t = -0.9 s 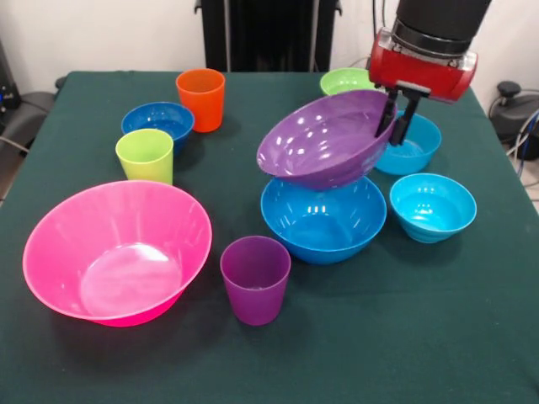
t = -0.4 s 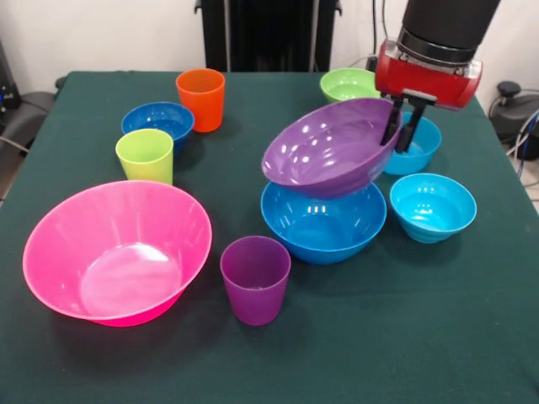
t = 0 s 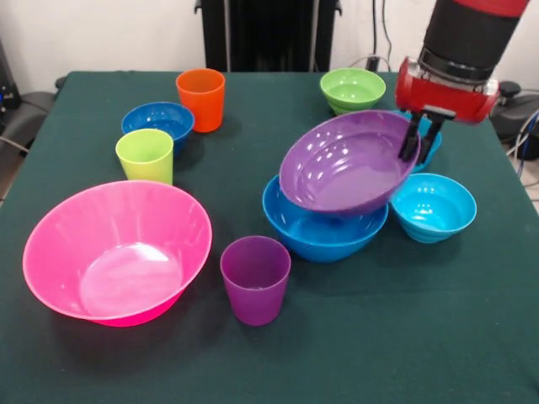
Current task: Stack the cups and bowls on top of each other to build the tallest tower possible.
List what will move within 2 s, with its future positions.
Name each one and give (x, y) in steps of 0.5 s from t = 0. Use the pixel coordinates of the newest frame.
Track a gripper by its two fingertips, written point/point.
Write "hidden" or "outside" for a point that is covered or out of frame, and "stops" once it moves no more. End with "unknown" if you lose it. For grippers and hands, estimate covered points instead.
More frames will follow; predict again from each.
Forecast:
purple bowl: (350, 163) (341, 188) (336, 192) (322, 180) (319, 178)
gripper: (414, 164)/(414, 164) (402, 194)/(402, 194) (400, 196)/(400, 196) (386, 188)/(386, 188) (372, 179)/(372, 179)

